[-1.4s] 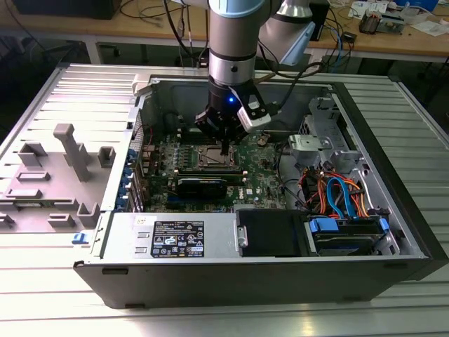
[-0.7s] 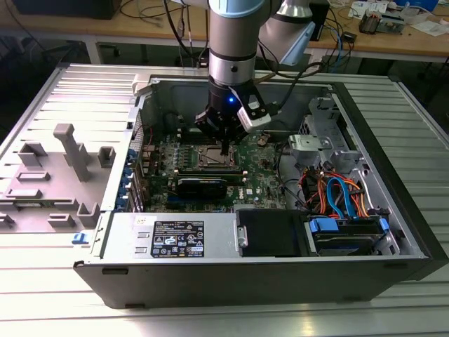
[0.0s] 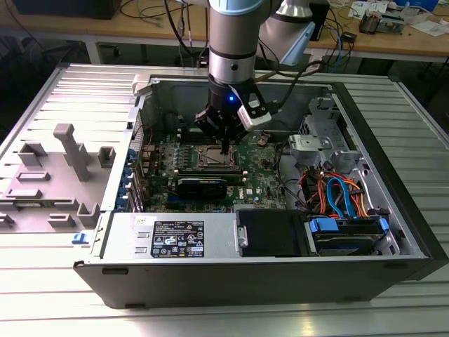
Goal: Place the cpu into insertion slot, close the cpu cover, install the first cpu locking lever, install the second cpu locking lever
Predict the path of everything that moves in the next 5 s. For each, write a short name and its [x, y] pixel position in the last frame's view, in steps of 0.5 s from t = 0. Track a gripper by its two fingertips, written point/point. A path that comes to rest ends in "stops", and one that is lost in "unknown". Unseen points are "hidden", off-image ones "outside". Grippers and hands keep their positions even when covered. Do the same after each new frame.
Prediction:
gripper: [225, 151]/[225, 151] [225, 153]/[224, 153] [224, 156]/[224, 156] [221, 156]/[221, 156] [220, 159]/[220, 159] [217, 160]/[217, 160] stops

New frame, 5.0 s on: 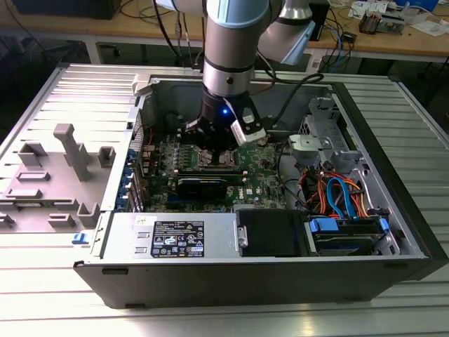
gripper: [215, 161]/[215, 161] [212, 162]/[212, 162] [209, 164]/[209, 164] [208, 164]/[208, 164] [208, 164]/[208, 164] [206, 165]/[206, 165] [204, 165]/[204, 165] [200, 164]/[200, 165] stops

